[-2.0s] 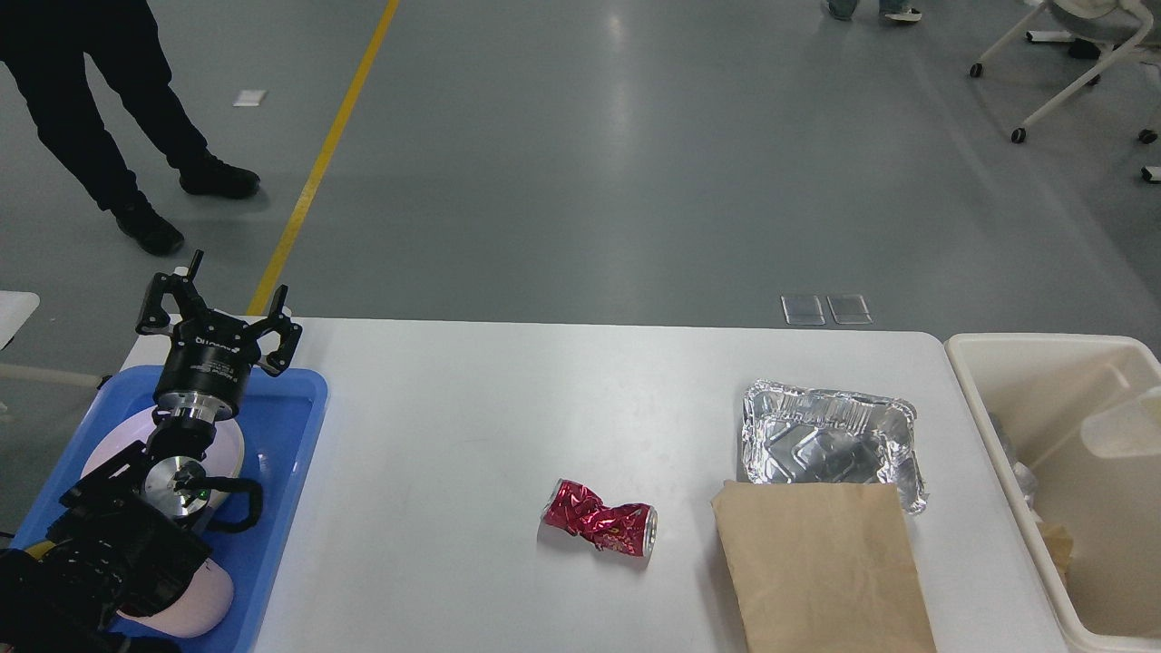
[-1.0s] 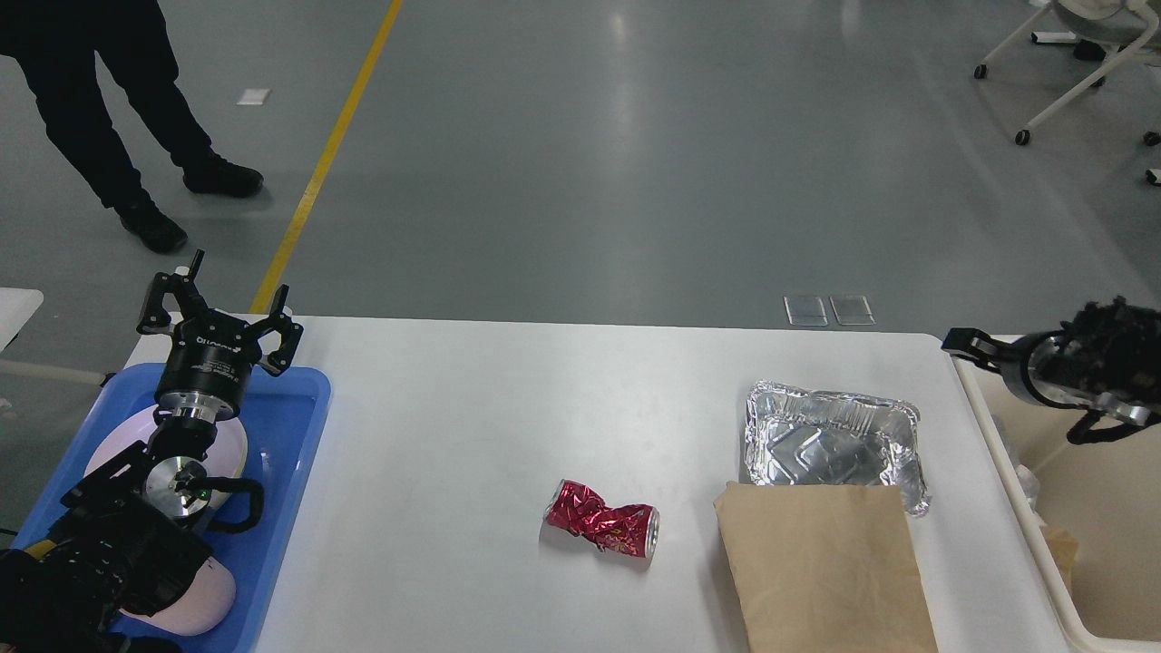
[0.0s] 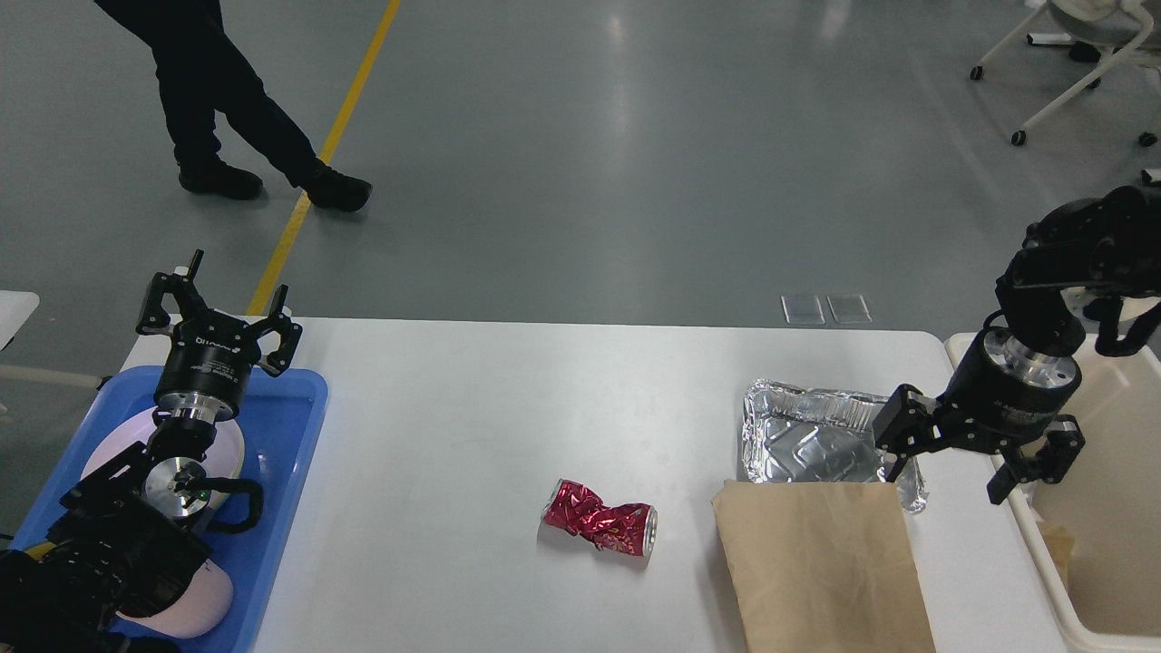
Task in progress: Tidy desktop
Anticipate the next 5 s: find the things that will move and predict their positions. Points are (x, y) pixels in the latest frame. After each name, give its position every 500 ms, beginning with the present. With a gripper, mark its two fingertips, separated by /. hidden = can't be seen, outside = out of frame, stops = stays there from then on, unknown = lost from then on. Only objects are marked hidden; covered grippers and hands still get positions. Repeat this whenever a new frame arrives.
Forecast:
brown paper bag: (825, 577) (825, 577) (841, 580) (861, 594) (849, 482) (898, 303) (1056, 329) (1120, 474) (1099, 553) (1102, 566) (1103, 568)
robot's right gripper: (886, 459)/(983, 479) (867, 562)/(954, 583) (880, 571)/(956, 591) (898, 586)/(898, 586) (893, 501)/(893, 501) (921, 249)/(921, 249) (1131, 310)/(1131, 310) outside (1079, 374)/(1148, 421) (890, 288)/(966, 316) (828, 287)/(917, 306)

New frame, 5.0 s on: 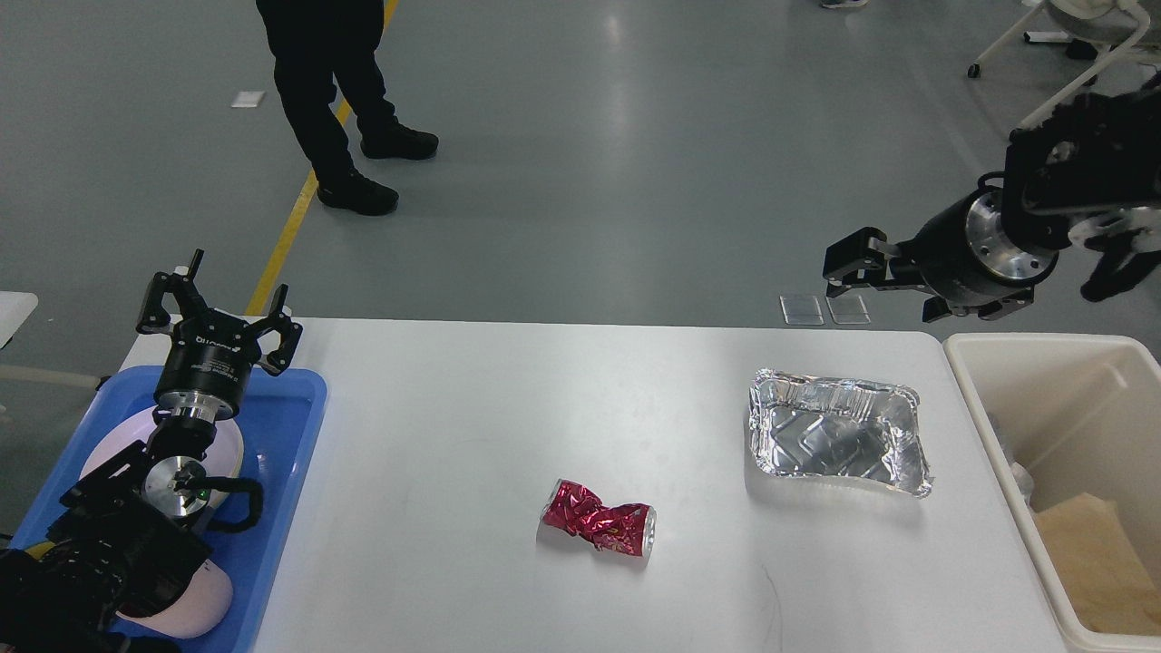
aluminium foil tray: (840, 432) (840, 432) (840, 432) (840, 426) (843, 387) (872, 195) (1015, 176) (1121, 387) (1081, 526) (1074, 551) (1074, 551)
robot's right gripper: (829, 287)/(918, 307) (873, 379)/(951, 398) (906, 432)/(976, 454) (923, 450)/(945, 458) (902, 445)/(902, 445) (928, 270)/(928, 270) (1046, 233)/(1046, 233) outside outside (868, 264)/(935, 289) (646, 327)/(717, 308)

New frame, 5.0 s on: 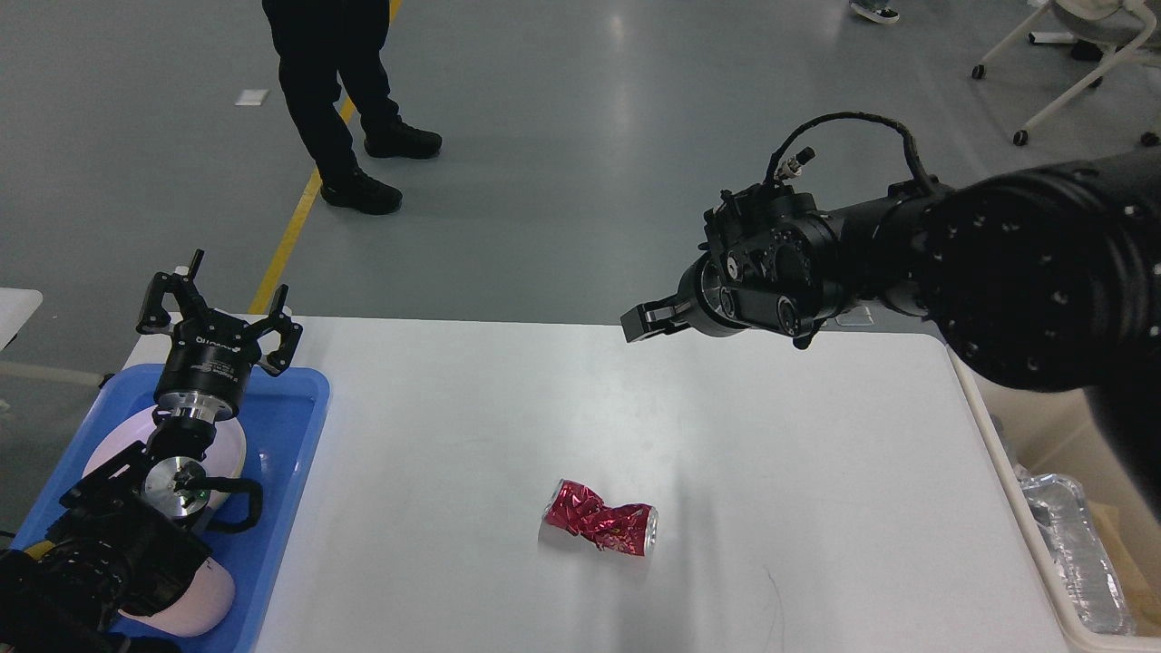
crushed red can: (600, 519) (600, 519) (600, 519) (600, 519) (600, 519) (600, 517) (600, 504) (623, 399) (770, 236) (1032, 239) (1150, 369)
robot's right gripper: (643, 334)/(715, 313) (563, 459)/(630, 399) (554, 493)/(605, 425) (574, 529)/(621, 469) (584, 534)/(633, 483) (618, 549)/(657, 505) (628, 536)/(644, 515) (645, 427)/(663, 408) (807, 235)/(837, 223) (1007, 261)/(1045, 265) (1153, 404)/outside

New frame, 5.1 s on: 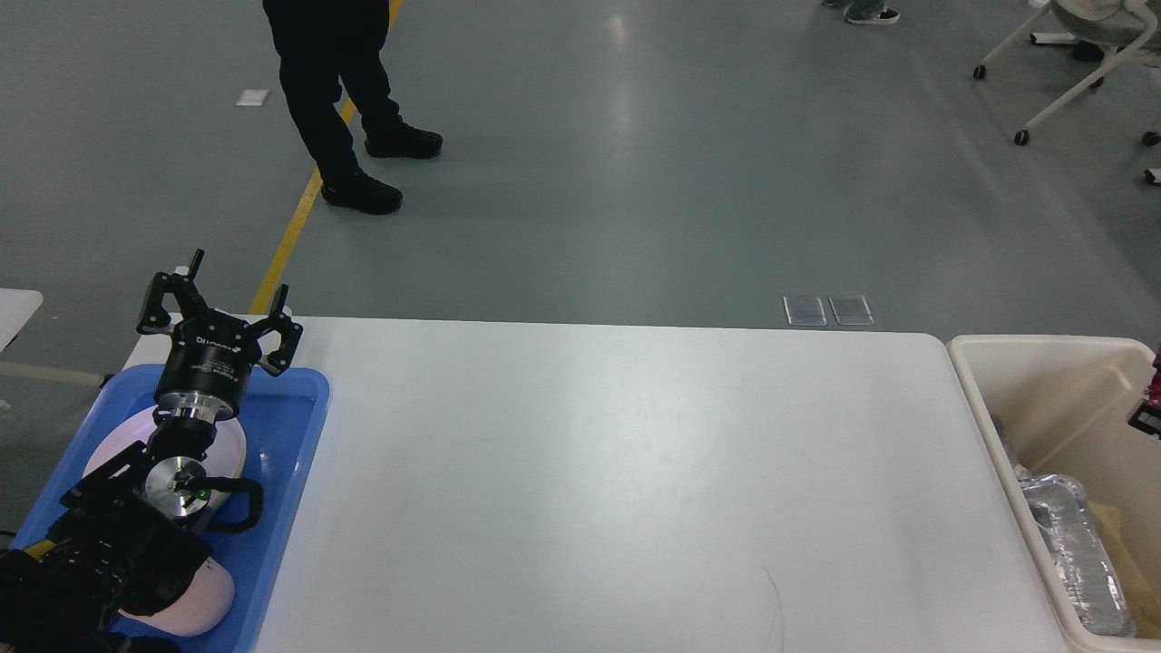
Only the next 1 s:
crushed red can: (1159, 385) (1045, 486) hidden
robot's right gripper: (1157, 413)/outside (1123, 443)/outside (1039, 287)/(1051, 353)

